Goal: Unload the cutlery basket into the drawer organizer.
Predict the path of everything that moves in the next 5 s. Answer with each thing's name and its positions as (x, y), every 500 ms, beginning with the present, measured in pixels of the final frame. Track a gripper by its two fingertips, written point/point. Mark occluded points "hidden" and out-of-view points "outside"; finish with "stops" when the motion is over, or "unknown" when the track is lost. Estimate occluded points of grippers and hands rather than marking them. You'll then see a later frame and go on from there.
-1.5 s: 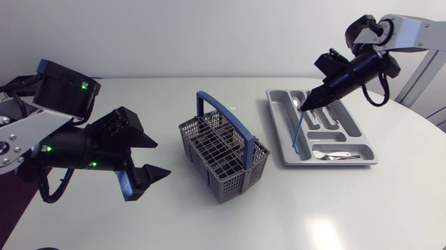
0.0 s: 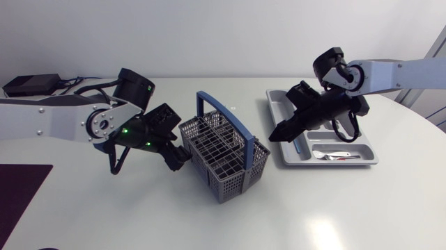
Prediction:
gray cutlery basket with blue handle: (224, 151) (220, 152) (216, 153) (213, 153) (213, 153) (213, 153) (208, 154) (208, 151) (208, 142) stops
green plastic spoon: hidden hidden hidden (238, 126) (238, 126) (238, 126) (238, 130) (244, 143) (238, 152) stops
small metal spoon: hidden hidden hidden (229, 125) (229, 125) (229, 125) (230, 127) (236, 134) (236, 140) stops
robot's left gripper: (176, 143)/(192, 164) (173, 133)/(190, 149) (165, 109)/(183, 121) (156, 121)/(175, 144) (168, 165)/(181, 199) (178, 173)/(189, 205) (168, 165)/(180, 192) (157, 144)/(171, 166) (153, 118)/(169, 136) (137, 115)/(156, 140) (202, 126)/(209, 167)
robot's right gripper: (269, 141)/(282, 133) (254, 162)/(267, 149) (236, 176)/(248, 160) (254, 140)/(268, 126) (249, 127)/(263, 117) (242, 112)/(255, 105) (241, 123)/(255, 117) (253, 140)/(267, 132) (256, 148)/(271, 135) (244, 149)/(260, 130) (264, 155)/(281, 136)

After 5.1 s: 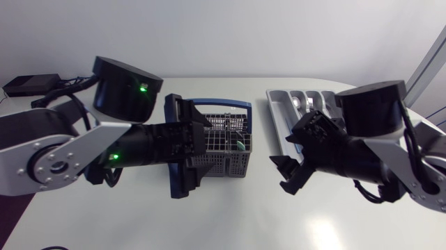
green plastic spoon: (238, 152) hidden hidden hidden hidden (240, 139) (249, 124) (268, 124) (284, 126) (290, 123) (292, 125)
robot's left gripper: (211, 130)/(214, 171) (242, 133)/(232, 165) (249, 139)/(243, 151) (242, 146)/(238, 153) (239, 148)/(238, 150) (238, 137)/(237, 138) (243, 118)/(243, 119) (260, 111)/(261, 112) (268, 108)/(269, 110) (272, 109)/(274, 110) (277, 112)/(279, 114)
robot's right gripper: (269, 160)/(287, 140) (283, 183)/(299, 161) (288, 184)/(304, 163) (290, 186)/(307, 164) (290, 187)/(306, 165) (287, 189)/(303, 167) (286, 178)/(304, 156) (285, 136)/(311, 115) (277, 130)/(301, 111) (277, 127)/(293, 115) (279, 120)/(293, 109)

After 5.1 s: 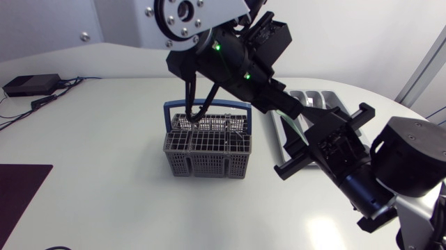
green plastic spoon: (293, 125) (292, 126) (292, 126) (292, 128) (298, 134) (313, 141) (318, 146) (328, 142) (333, 144) (336, 147) (340, 148)
robot's left gripper: (277, 112)/(279, 114) (277, 113)/(279, 114) (276, 114)/(278, 115) (275, 115)/(277, 116) (260, 90)/(279, 101) (227, 80)/(237, 112) (237, 117)/(227, 148) (243, 136)/(233, 151) (240, 138)/(235, 145) (242, 124)/(236, 133) (239, 129)/(233, 139)
robot's right gripper: (280, 118)/(295, 107) (281, 117)/(293, 107) (277, 123)/(286, 116) (280, 122)/(284, 119) (281, 127)/(283, 126) (305, 142)/(307, 140) (311, 149)/(312, 148) (321, 146)/(321, 144) (327, 148)/(327, 146) (330, 150)/(330, 148) (334, 150)/(334, 149)

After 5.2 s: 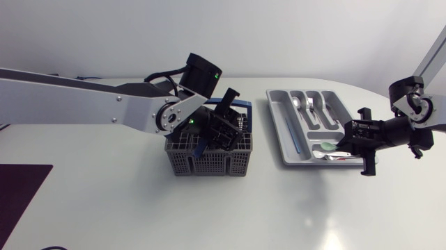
small metal spoon: hidden hidden hidden hidden hidden hidden (233, 132) (234, 122) (253, 117) (283, 121) (308, 126)
robot's left gripper: (238, 131)/(232, 140) (239, 135)/(234, 143) (241, 133)/(236, 139) (241, 137)/(239, 140) (240, 135)/(240, 136) (236, 127)/(236, 128) (235, 122)/(234, 123) (224, 108)/(223, 110) (254, 101)/(254, 103) (273, 113)/(274, 114) (279, 112)/(280, 113)
robot's right gripper: (336, 152)/(336, 150) (335, 158)/(335, 156) (340, 154)/(342, 132) (343, 162)/(346, 135) (342, 161)/(348, 130) (336, 173)/(342, 140) (331, 180)/(338, 145) (326, 183)/(333, 148) (319, 159)/(340, 125) (306, 145)/(331, 114) (292, 137)/(305, 121)

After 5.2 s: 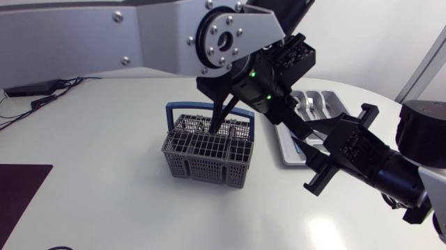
small metal spoon: (310, 131) (309, 137) (309, 138) (309, 139) (308, 141) (304, 144) (322, 143) (338, 133) (339, 148) (339, 152) (339, 155)
robot's left gripper: (283, 117)/(284, 118) (282, 120)/(283, 121) (284, 127)/(284, 128) (284, 127)/(285, 128) (286, 129)/(286, 130) (283, 110)/(292, 123) (225, 26)/(256, 59) (166, 66)/(194, 97) (143, 86)/(170, 113) (127, 95)/(153, 117) (138, 114)/(160, 133)
robot's right gripper: (291, 139)/(302, 124) (293, 138)/(302, 125) (294, 137)/(300, 128) (293, 138)/(298, 131) (294, 137)/(296, 135) (296, 144)/(296, 144) (315, 146)/(315, 146) (335, 136)/(335, 136) (336, 152)/(337, 149) (324, 146)/(330, 121) (270, 148)/(278, 127)

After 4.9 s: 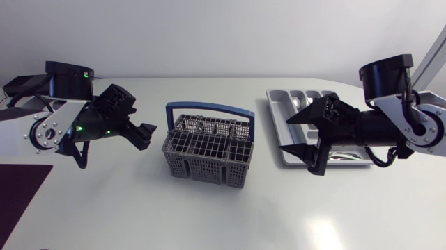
gray cutlery basket with blue handle: (208, 147) (208, 147) (206, 146) (206, 145) (204, 141) (203, 137) (202, 137) (201, 139) (202, 140) (204, 139) (207, 138)
robot's left gripper: (137, 115)/(159, 134) (141, 119)/(161, 137) (140, 121)/(160, 138) (144, 130)/(163, 146) (147, 130)/(165, 147) (147, 126)/(166, 143) (145, 126)/(164, 143) (142, 123)/(162, 140) (141, 121)/(162, 139) (148, 122)/(168, 141) (149, 122)/(169, 141)
robot's right gripper: (278, 150)/(287, 123) (245, 150)/(246, 147) (250, 142)/(250, 142) (258, 149)/(258, 149) (248, 139)/(248, 139) (245, 133)/(245, 133) (243, 132)/(243, 132) (245, 137)/(251, 126) (247, 145)/(261, 120) (247, 144)/(251, 136) (249, 138)/(252, 134)

